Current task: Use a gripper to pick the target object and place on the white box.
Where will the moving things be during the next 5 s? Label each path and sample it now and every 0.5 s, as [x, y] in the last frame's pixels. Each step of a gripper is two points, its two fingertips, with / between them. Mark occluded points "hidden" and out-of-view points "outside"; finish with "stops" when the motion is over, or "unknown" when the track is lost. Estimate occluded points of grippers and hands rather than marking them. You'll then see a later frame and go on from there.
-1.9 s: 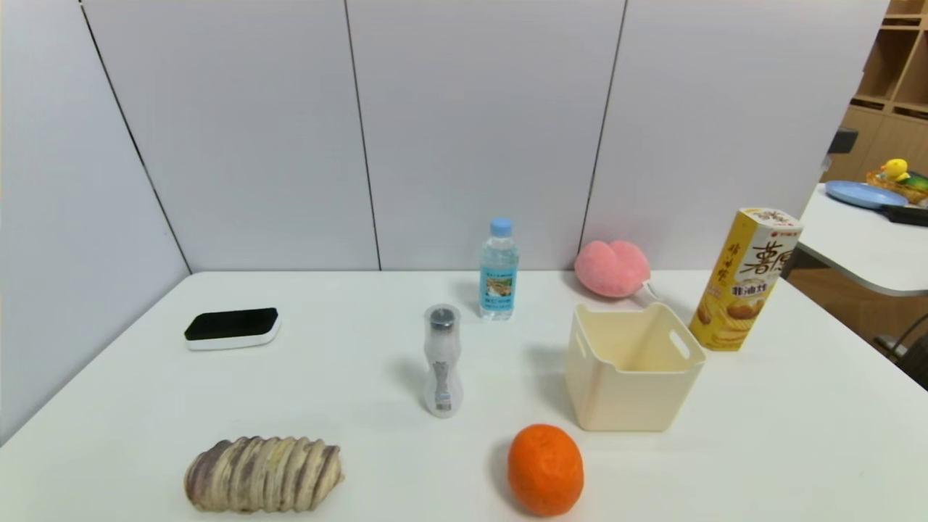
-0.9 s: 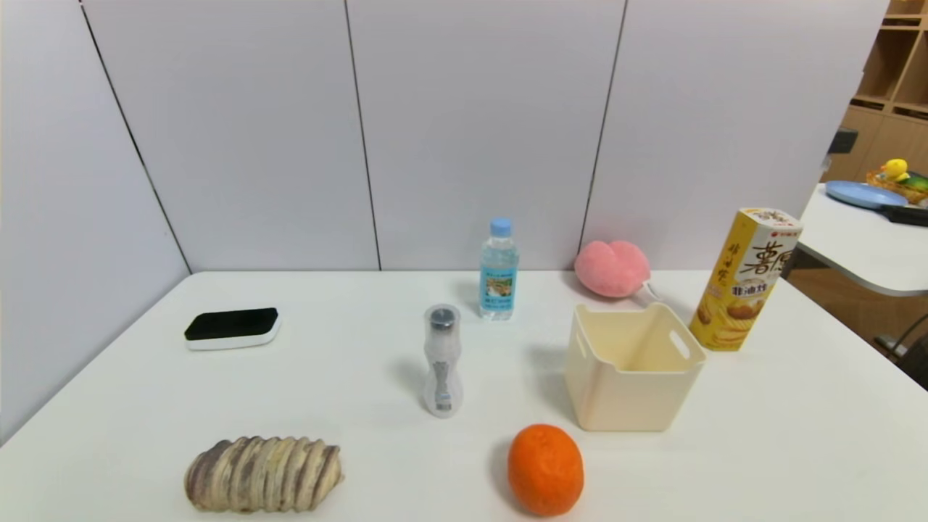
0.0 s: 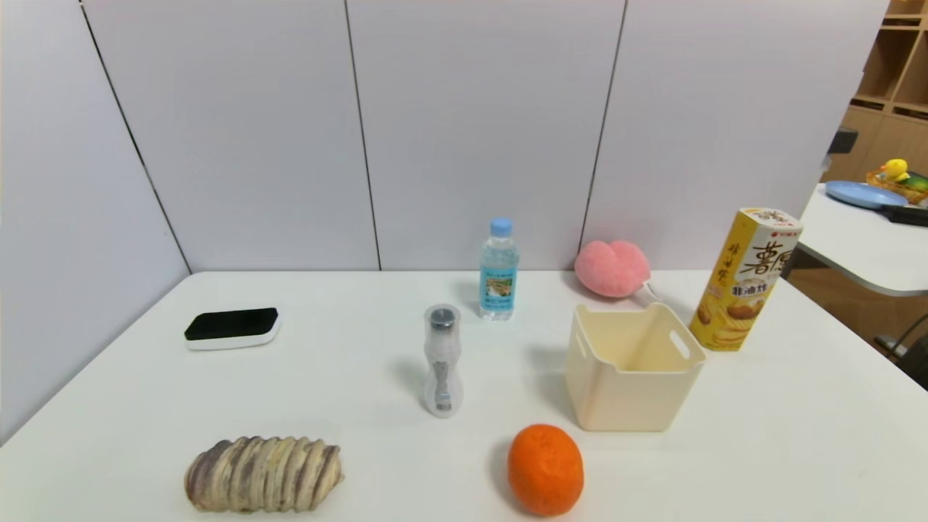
robot's right gripper: outside outside outside outside outside outside [927, 326]/outside [862, 241]/outside [814, 260]/[913, 262] [734, 290]/[818, 288] [722, 264]/[804, 262]

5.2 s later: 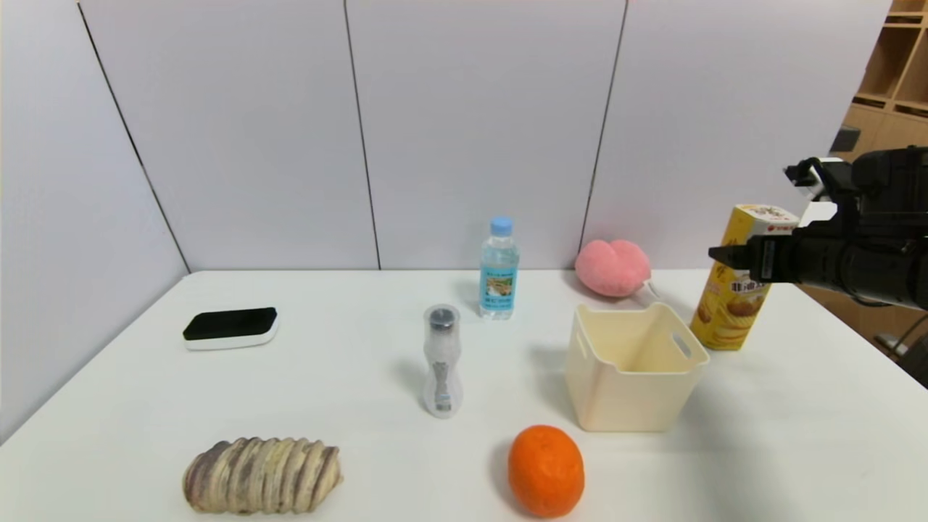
robot's right gripper: [721, 253]/[802, 251] [734, 278]/[817, 272] [742, 266]/[828, 261] [738, 259]/[823, 254] [724, 263]/[806, 258] [708, 257]/[784, 252] [704, 265]/[780, 259] [710, 265]/[779, 260] [727, 265]/[763, 262] [729, 265]/[766, 263] [729, 251]/[766, 249]

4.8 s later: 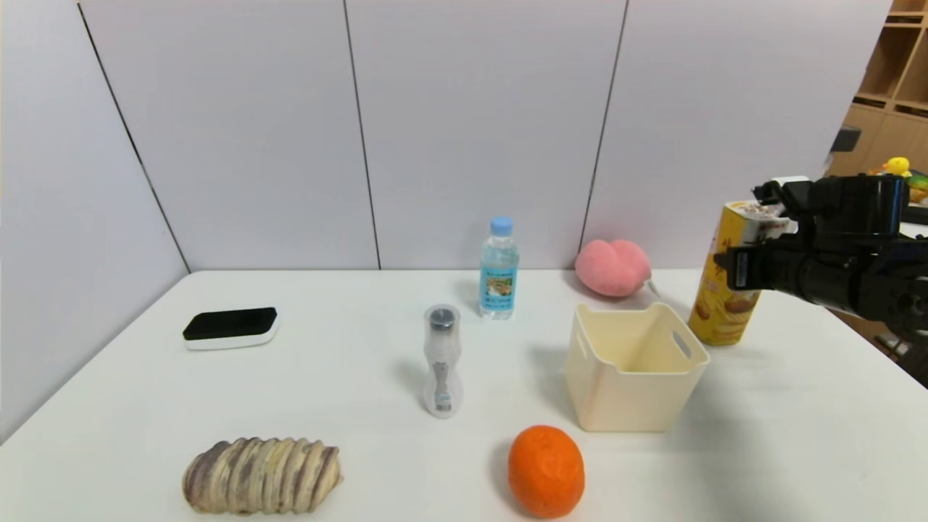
yellow chip box: [738, 273] [739, 253] [754, 239] [794, 214] [829, 196] [834, 213] [830, 221] [821, 238] [802, 211] [779, 194] [739, 224]
robot's right gripper: [729, 259]/[766, 257] [730, 242]/[767, 239] [743, 230]/[783, 227] [780, 194]/[826, 190] [824, 182]/[875, 177] [830, 203]/[881, 195] [821, 203]/[869, 193] [810, 246]/[854, 234] [786, 188]/[830, 178] [765, 171]/[808, 161] [719, 205]/[758, 194]

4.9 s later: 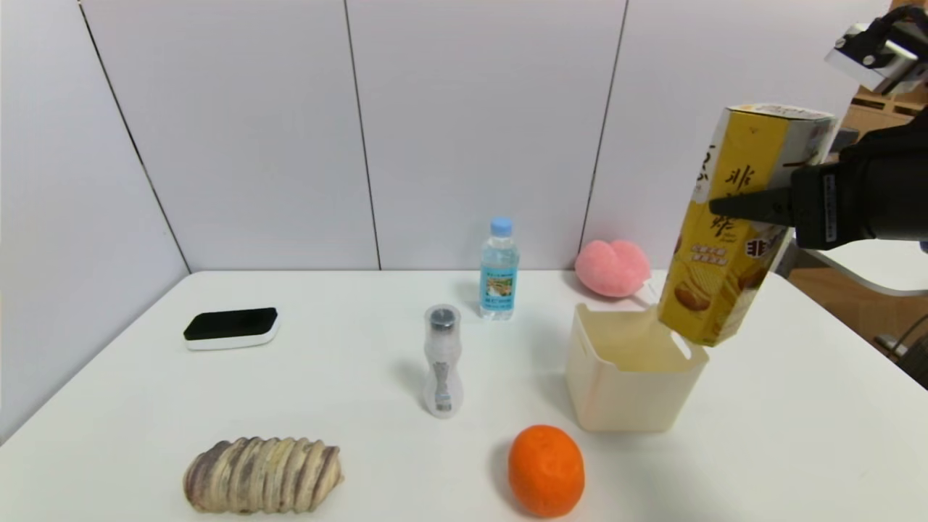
yellow chip box: [744, 222] [709, 241] [675, 259] [668, 284] [677, 309] [667, 330] [690, 345] stops
white plastic box: [634, 367] [634, 367] [634, 367] [646, 375] [664, 386] stops
robot's right gripper: [726, 203]/[765, 192] [663, 209]/[699, 197] [642, 230]/[677, 219] [645, 266]/[680, 253] [657, 297]/[693, 284] [653, 296]/[694, 281] [640, 293]/[702, 271] [635, 265]/[707, 241] [659, 222]/[740, 201] [735, 188]/[830, 172] [783, 198]/[887, 183]

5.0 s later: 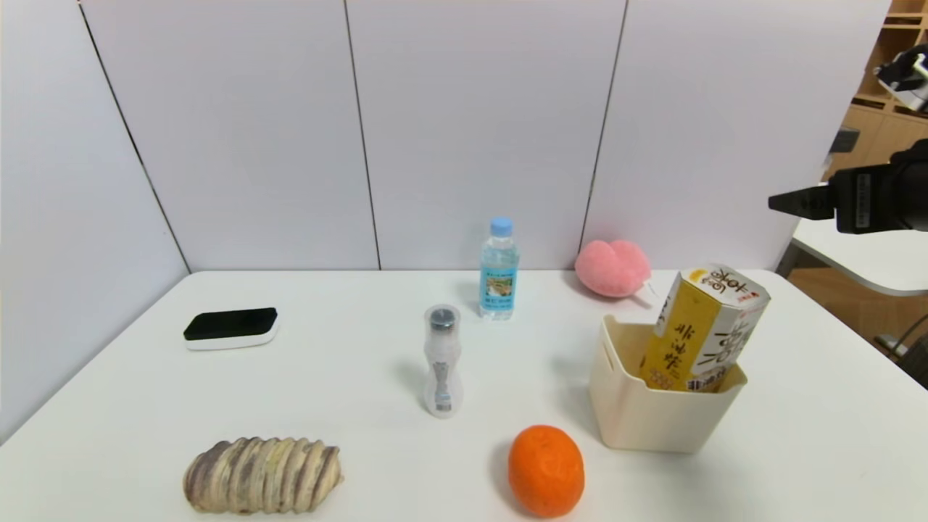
robot's right gripper: [783, 198]/[887, 183] [899, 252]/outside outside outside outside outside outside outside outside outside outside

